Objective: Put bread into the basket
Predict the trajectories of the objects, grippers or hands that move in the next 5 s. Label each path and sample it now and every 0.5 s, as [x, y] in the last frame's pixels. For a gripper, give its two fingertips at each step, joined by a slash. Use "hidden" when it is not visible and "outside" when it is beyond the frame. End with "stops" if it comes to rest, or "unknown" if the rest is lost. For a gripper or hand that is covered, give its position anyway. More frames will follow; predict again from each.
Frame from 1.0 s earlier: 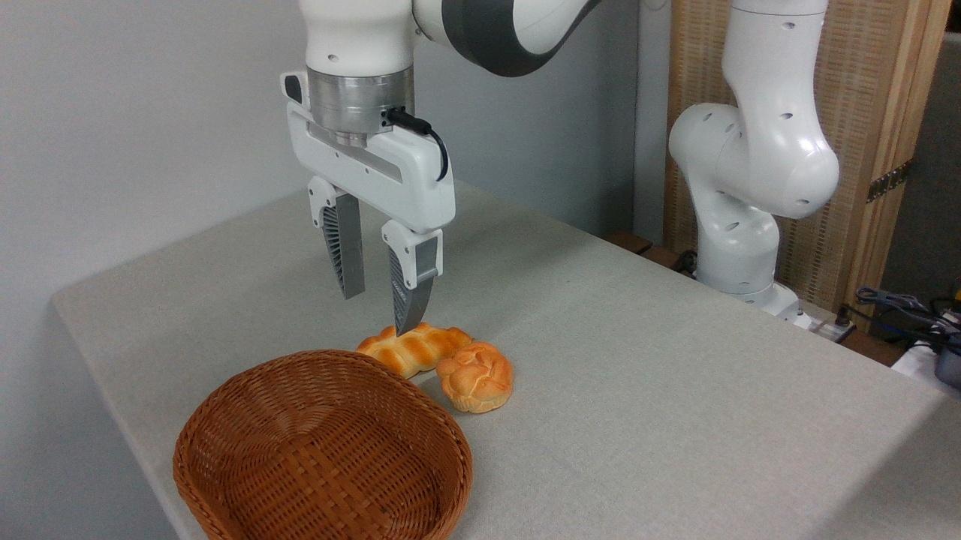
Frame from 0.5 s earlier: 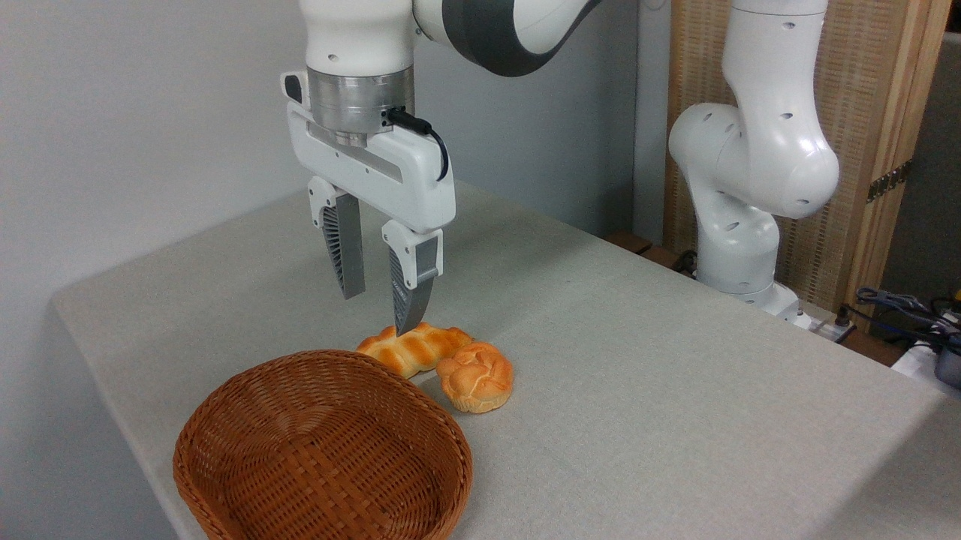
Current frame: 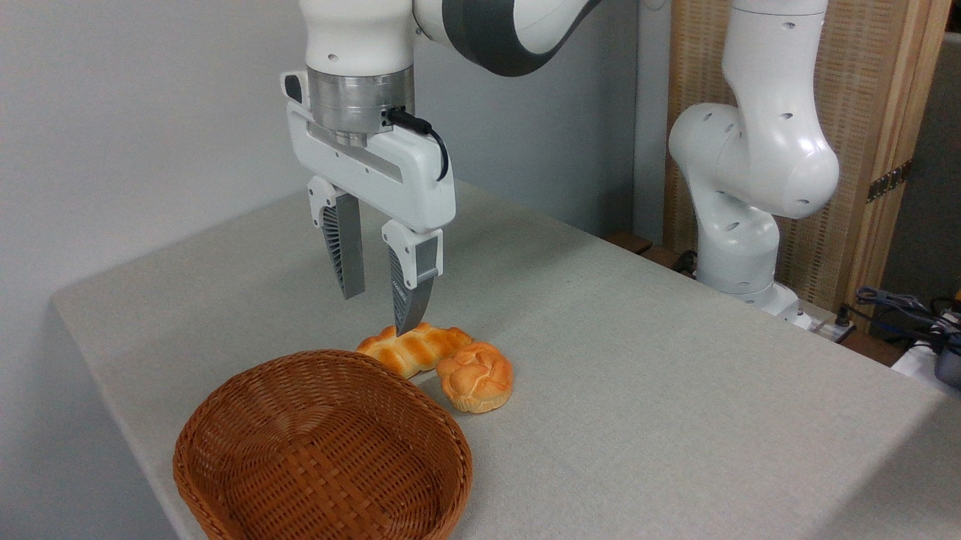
long braided bread: [411, 353] [411, 353] [411, 353] [411, 353] [411, 353] [411, 353] [411, 353] [411, 353] [411, 353] [402, 342] [395, 332]
robot gripper: [354, 295]/[405, 333] [354, 295]/[405, 333] [354, 295]/[405, 333] [354, 295]/[405, 333] [354, 295]/[405, 333] [354, 295]/[405, 333] [364, 301]/[409, 338] [377, 308]/[414, 344] [382, 325]/[412, 361] [381, 334]/[409, 370] [379, 332]/[406, 368]

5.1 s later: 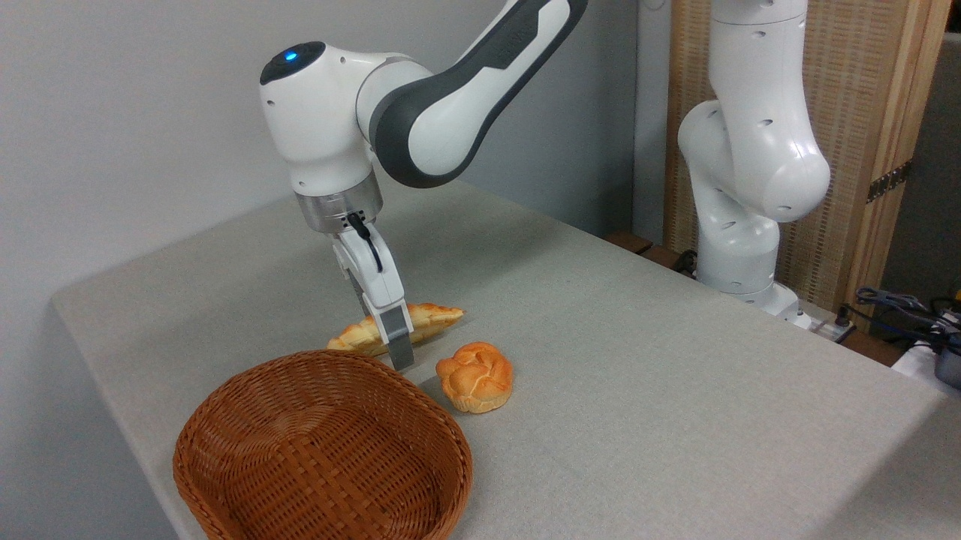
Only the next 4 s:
long braided bread: [393, 330] [396, 334] [385, 322] [368, 306] [326, 315] [287, 343] [285, 349] [287, 401] [287, 401]
robot gripper: [378, 332]/[405, 368] [386, 341]/[398, 355] [375, 323]/[385, 337] [357, 303]/[366, 316] [314, 309]/[327, 327] [273, 333]/[291, 357] [272, 339]/[291, 365] [264, 330]/[300, 375] [317, 294]/[356, 334]

